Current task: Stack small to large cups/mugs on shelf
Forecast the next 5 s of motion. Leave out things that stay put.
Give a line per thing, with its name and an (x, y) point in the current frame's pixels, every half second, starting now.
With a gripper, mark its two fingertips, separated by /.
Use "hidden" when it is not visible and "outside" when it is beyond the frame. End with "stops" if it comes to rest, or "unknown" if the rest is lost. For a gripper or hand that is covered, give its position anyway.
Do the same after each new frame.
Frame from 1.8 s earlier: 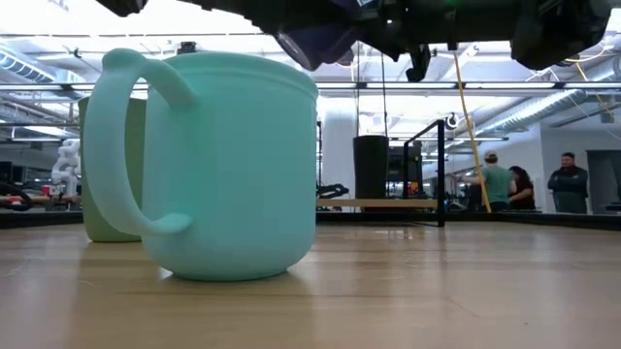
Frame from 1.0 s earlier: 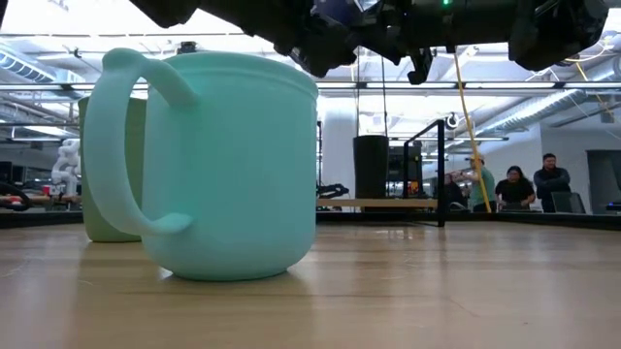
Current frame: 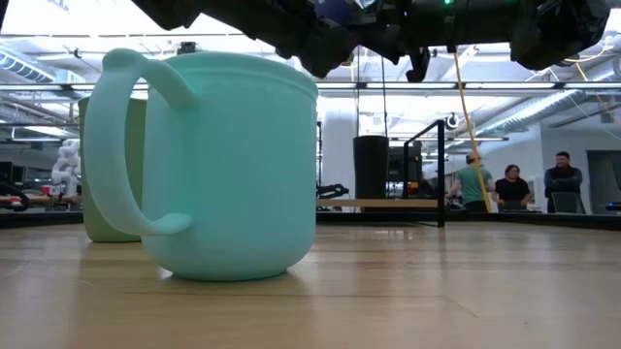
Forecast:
purple mug with steel rim: (333, 21) (328, 20) (336, 9) (337, 11) (332, 23) (329, 33) (336, 35) (342, 38) (342, 48) (353, 30) (354, 15)
robot's left gripper: (347, 53)/(348, 53) (348, 22)/(349, 22) outside outside outside (320, 13)/(320, 12) (339, 38)/(339, 38) (360, 28)/(361, 28) (334, 55)/(334, 55) (355, 27)/(355, 27) (374, 20)/(374, 20)
robot's right gripper: (344, 24)/(349, 34) outside/(359, 12) outside (376, 3)/(381, 18) outside/(382, 5) outside/(370, 6) outside outside outside (386, 7)/(396, 21) outside/(386, 6)

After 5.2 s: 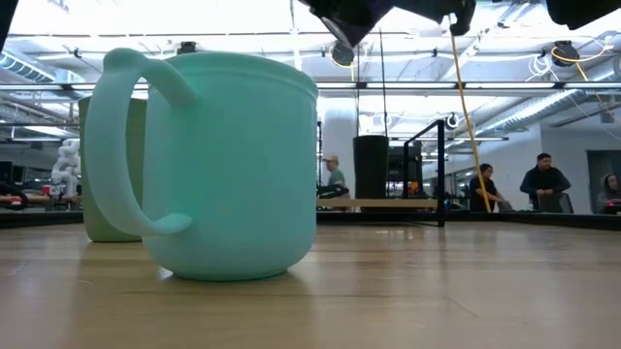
purple mug with steel rim: (352, 10) (352, 3) (356, 1) (356, 1) (356, 1) (356, 1) (357, 1) (376, 13) (408, 34) (398, 32) (366, 47)
robot's left gripper: (373, 19)/(373, 19) (377, 0)/(377, 1) outside outside outside outside outside outside outside outside outside
robot's right gripper: outside outside outside outside outside outside outside outside outside outside (348, 17)/(348, 17)

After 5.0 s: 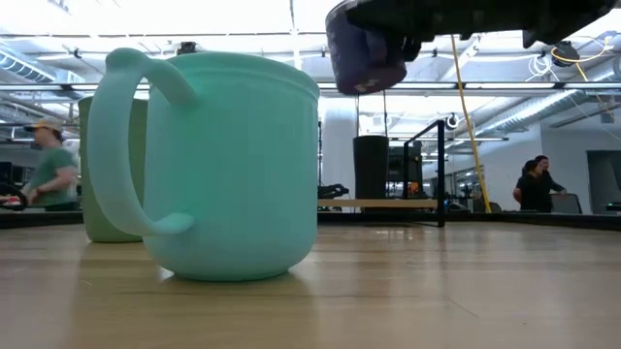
purple mug with steel rim: (366, 47) (367, 86) (386, 79) (374, 70) (363, 61) (321, 56) (288, 79) (289, 101) (297, 118) (303, 134) (305, 147)
robot's left gripper: outside outside (333, 18)/(308, 17) (340, 39)/(314, 35) (312, 26)/(296, 15) (245, 16)/(239, 6) (222, 36)/(213, 29) (216, 5)/outside (218, 0)/outside stops
robot's right gripper: (348, 17)/(348, 17) (360, 56)/(360, 56) (406, 34)/(405, 35) (448, 37)/(448, 37) (405, 51)/(405, 51) (312, 27)/(312, 27) (250, 57)/(250, 58) (253, 85)/(253, 85) (272, 102)/(272, 102) (267, 116)/(267, 116) (273, 128)/(274, 128)

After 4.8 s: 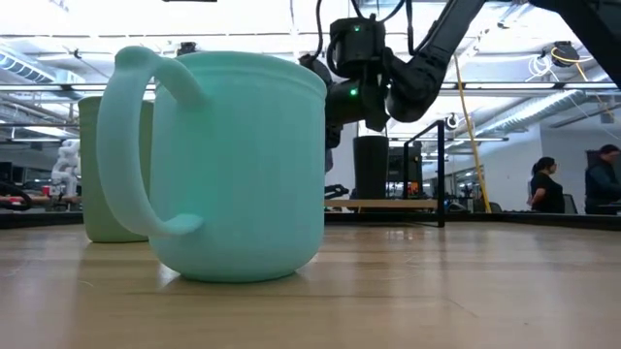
purple mug with steel rim: (303, 143) (308, 152) (302, 163) (305, 168) (306, 170) stops
robot's right gripper: (271, 122)/(271, 122) (277, 129)/(277, 129) (267, 137)/(267, 137) (276, 146)/(276, 146) (276, 152)/(278, 152) (274, 154)/(280, 156) (268, 161)/(286, 167) (268, 164)/(287, 169) (274, 154)/(294, 157) (280, 161)/(299, 161) (289, 160)/(299, 159)

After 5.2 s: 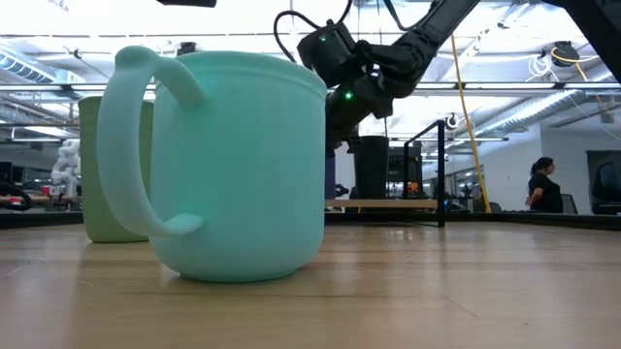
robot's left gripper: (218, 4)/outside (218, 4)/outside (218, 4)/outside (218, 4)/outside (218, 4)/outside (217, 6)/outside (216, 9)/outside (212, 17)/(205, 5) (200, 27)/(188, 15) (180, 21)/(160, 1) (150, 5)/outside
robot's right gripper: (292, 158)/(298, 158) (299, 157)/(303, 157) (303, 158)/(307, 158) (305, 160)/(309, 159) (304, 157)/(308, 156) (303, 143)/(307, 143) (340, 81)/(344, 82) (396, 8)/(398, 12) (409, 13)/(410, 19) (412, 34)/(413, 39) (417, 39)/(417, 44)

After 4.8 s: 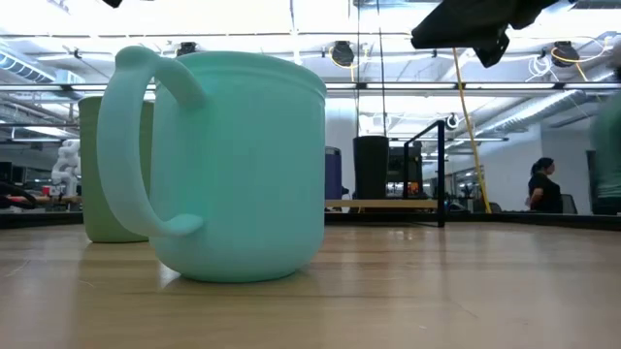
mint green mug: (222, 165) (222, 165) (222, 165) (222, 165) (222, 165) (222, 165) (222, 165) (222, 165) (230, 153) (237, 98) (274, 34)
robot's left gripper: outside outside outside outside outside (179, 0)/outside (207, 76)/(107, 81) (190, 118)/(144, 123) (161, 117)/(157, 118) (170, 67)/(168, 67) (223, 7)/(221, 7)
robot's right gripper: (414, 40)/(414, 45) (425, 40)/(424, 46) (436, 41)/(434, 46) (430, 43)/(428, 48) stops

